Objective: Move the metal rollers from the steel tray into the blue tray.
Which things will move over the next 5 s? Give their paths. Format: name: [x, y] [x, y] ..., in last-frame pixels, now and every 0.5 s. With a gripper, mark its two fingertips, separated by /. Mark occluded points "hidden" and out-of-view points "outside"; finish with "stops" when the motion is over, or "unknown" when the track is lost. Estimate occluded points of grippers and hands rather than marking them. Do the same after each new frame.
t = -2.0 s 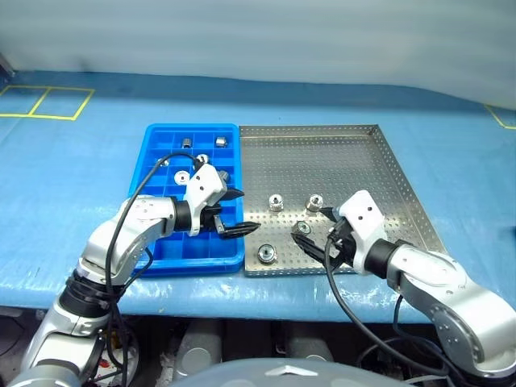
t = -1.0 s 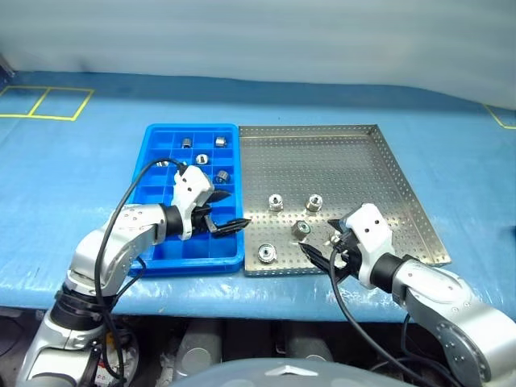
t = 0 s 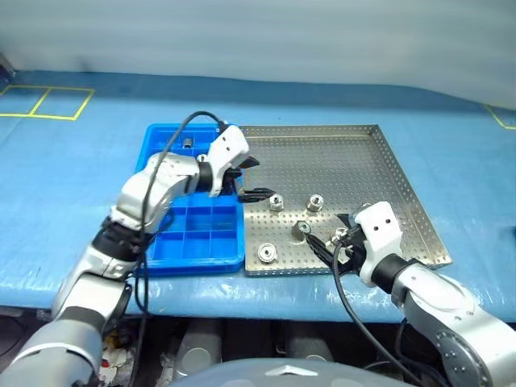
metal roller: [276, 202] [272, 202] [265, 200] [256, 150] [193, 161] [177, 187] [166, 198] [152, 203] [137, 208] stops
metal roller: [301, 230] [297, 228] [292, 227] [292, 227] [301, 230] hidden hidden hidden [286, 225] [281, 212] [267, 179]
metal roller: [339, 236] [335, 235] [331, 231] hidden hidden hidden hidden hidden [324, 228] [324, 228] hidden
metal roller: [314, 203] [310, 202] [304, 200] [304, 200] hidden [330, 208] [324, 206] [313, 202] [302, 199] stops
metal roller: [267, 254] [264, 253] [259, 252] [259, 252] [271, 254] [277, 255] [273, 254] [265, 254] [258, 253] stops
metal roller: [366, 211] [361, 208] [355, 206] hidden [372, 215] [381, 219] [375, 216] [363, 210] [351, 203] [347, 201] hidden
left gripper: [260, 163]/[276, 193] [274, 177]/[286, 202] [268, 192]/[275, 207] [258, 141]/[271, 155] [191, 153]/[206, 159] [170, 181]/[186, 184] [181, 193]/[197, 200] [224, 201]/[238, 216] [267, 209]/[279, 232] [278, 203]/[291, 225] [263, 171]/[279, 187]
right gripper: [305, 233]/[336, 214] [294, 238]/[328, 221] [297, 234]/[332, 219] [289, 220]/[322, 202] [257, 220]/[285, 196] [247, 227]/[272, 199] [261, 231]/[289, 207] [286, 237]/[319, 220] [312, 244]/[350, 232] [312, 241]/[351, 229] [293, 230]/[329, 212]

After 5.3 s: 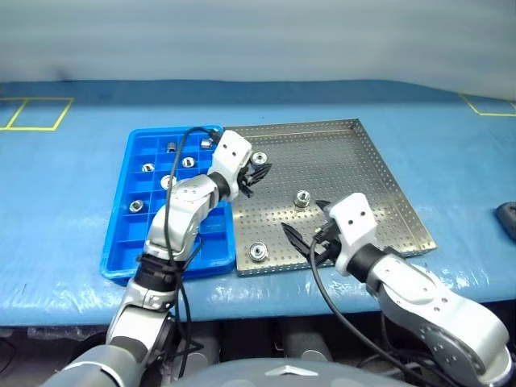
metal roller: [137, 206] hidden hidden hidden [149, 202] [138, 209] [125, 215] [123, 217] [123, 217] hidden hidden
metal roller: [259, 160] [214, 182] [197, 201] [193, 216] hidden [156, 230] [152, 232] [149, 233] [149, 233] hidden hidden
metal roller: hidden hidden hidden hidden [337, 235] [327, 231] [317, 227] [316, 232] [321, 222] [283, 186] [211, 177]
metal roller: [302, 199] [324, 206] [333, 210] [333, 210] [312, 202] hidden [288, 196] [288, 196] [288, 196] [295, 198] [314, 202]
metal roller: [258, 252] [274, 254] [281, 256] [281, 256] [272, 254] [257, 253] hidden hidden hidden hidden [267, 253]
metal roller: hidden [377, 216] [386, 222] [387, 222] [372, 214] [351, 203] [339, 197] [336, 196] [337, 196] [345, 200] [365, 210]
left gripper: [253, 152]/[272, 164] [207, 174]/[226, 186] [190, 192]/[208, 203] [185, 204]/[204, 212] [238, 175]/[263, 199] [291, 184]/[314, 209] [320, 207]/[338, 234] [326, 221]/[339, 242] [327, 213]/[338, 230] [289, 176]/[303, 192] [217, 165]/[233, 180]
right gripper: [281, 223]/[315, 202] [242, 227]/[267, 196] [233, 230]/[256, 197] [238, 228]/[263, 200] [286, 230]/[319, 211] [318, 243]/[357, 232] [328, 252]/[371, 245] [329, 253]/[373, 247] [325, 251]/[368, 243] [302, 241]/[339, 227] [257, 234]/[285, 208]

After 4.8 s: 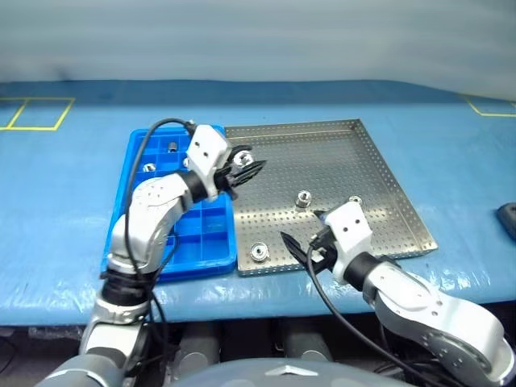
metal roller: hidden hidden [199, 184] [210, 182] [200, 184] [168, 195] [136, 209] [127, 214] [129, 213] hidden hidden
metal roller: hidden hidden [217, 207] [226, 205] [217, 207] hidden [153, 231] [153, 231] [155, 230] hidden hidden
metal roller: [244, 160] [182, 200] [166, 218] [179, 212] [180, 222] [155, 244] [130, 262] [123, 267] [125, 266] hidden hidden
metal roller: [303, 199] [332, 210] [359, 223] [371, 229] [362, 223] [329, 209] [301, 200] [292, 199] [293, 184] [250, 166] [215, 172]
metal roller: [259, 252] [280, 255] [299, 261] [306, 264] [299, 262] [278, 257] [256, 253] [250, 252] [251, 252] [262, 253] [269, 254]
metal roller: [354, 204] [385, 222] [415, 244] [428, 254] [417, 245] [382, 222] [349, 203] [341, 199] [342, 200] [358, 207] [369, 212]
left gripper: [252, 148]/[266, 162] [185, 188]/[202, 202] [168, 206]/[184, 218] [181, 201]/[198, 212] [193, 187]/[215, 207] [248, 167]/[275, 190] [295, 173]/[317, 190] [296, 186]/[313, 196] [294, 175]/[312, 182] [249, 157]/[268, 164] [212, 163]/[230, 170]
right gripper: [281, 231]/[313, 212] [234, 239]/[256, 207] [219, 246]/[237, 210] [223, 245]/[244, 211] [237, 240]/[261, 209] [273, 245]/[304, 224] [299, 249]/[337, 236] [303, 246]/[342, 233] [296, 236]/[334, 221] [263, 225]/[294, 203] [243, 225]/[271, 199]

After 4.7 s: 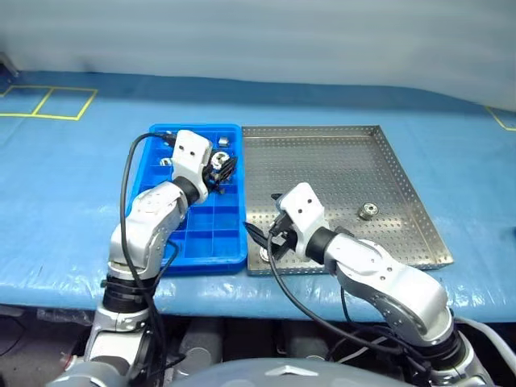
metal roller: hidden hidden [159, 198] [154, 200] [155, 200] [160, 198] [159, 198] hidden hidden [183, 190] [164, 198]
metal roller: [220, 161] [212, 179] [206, 197] hidden [202, 196] [208, 195] [208, 195] [213, 194] [220, 193] [228, 192] [212, 195]
metal roller: [268, 254] [270, 254] [272, 253] [268, 253] [268, 254] [273, 252] [278, 230] [270, 215] [262, 218] [253, 220] hidden
metal roller: [368, 211] [370, 213] [372, 214] [366, 210] [368, 211] [373, 214] [374, 215] [381, 219] [391, 225] [401, 231] hidden
left gripper: [218, 152]/[237, 158] [208, 171]/[226, 177] [199, 188]/[219, 194] [230, 159]/[258, 179] [239, 197]/[260, 230] [235, 202]/[257, 235] [227, 195]/[251, 225] [218, 191]/[243, 219] [223, 196]/[247, 226] [227, 201]/[252, 232] [255, 208]/[279, 240]
right gripper: [244, 222]/[271, 195] [243, 227]/[271, 201] [244, 231]/[272, 205] [266, 235]/[295, 212] [260, 240]/[286, 223] [257, 258]/[275, 239] [269, 236]/[280, 220] [266, 216]/[276, 200] [267, 206]/[282, 190] [268, 196]/[288, 179] [312, 197]/[340, 185]

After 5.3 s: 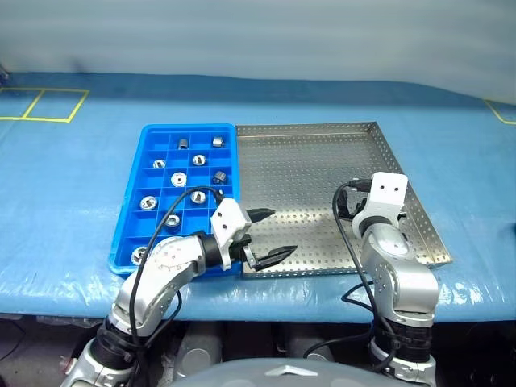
metal roller: [148, 203] [149, 202] [150, 202] [151, 202] [152, 202] hidden [183, 189] [190, 187] hidden hidden [146, 204]
metal roller: [173, 223] [173, 222] [173, 222] [174, 221] [175, 221] hidden [202, 211] [209, 209] [201, 211] [193, 214] hidden
metal roller: [140, 256] [141, 255] [142, 254] [143, 254] [143, 253] hidden [169, 237] [177, 234] [169, 238] [161, 243] hidden
metal roller: [198, 198] [198, 197] [199, 197] [199, 196] [200, 196] [209, 194] [230, 192] [237, 191] [228, 192] [219, 193] hidden
metal roller: hidden [223, 220] [223, 220] hidden hidden [232, 219] hidden hidden hidden [240, 219] [225, 220]
metal roller: hidden [361, 210] [361, 210] [358, 208] [355, 206] [281, 164] [231, 197] [227, 226] [219, 239] [211, 247] [197, 251]
left gripper: [275, 212]/[298, 247] [283, 219]/[306, 256] [283, 221]/[304, 257] [280, 218]/[303, 253] [277, 214]/[301, 248] [217, 185]/[247, 210] [173, 193]/[208, 214] [176, 190]/[210, 213] [193, 181]/[225, 206] [209, 172]/[238, 197] [218, 167]/[245, 189]
right gripper: [339, 205]/[373, 196] [345, 210]/[373, 206] [347, 211]/[371, 206] [344, 210]/[368, 204] [340, 208]/[364, 201] [268, 162]/[290, 155] [222, 201]/[241, 189] [218, 229]/[237, 216] [233, 231]/[255, 210] [258, 225]/[284, 201] [292, 219]/[327, 207]

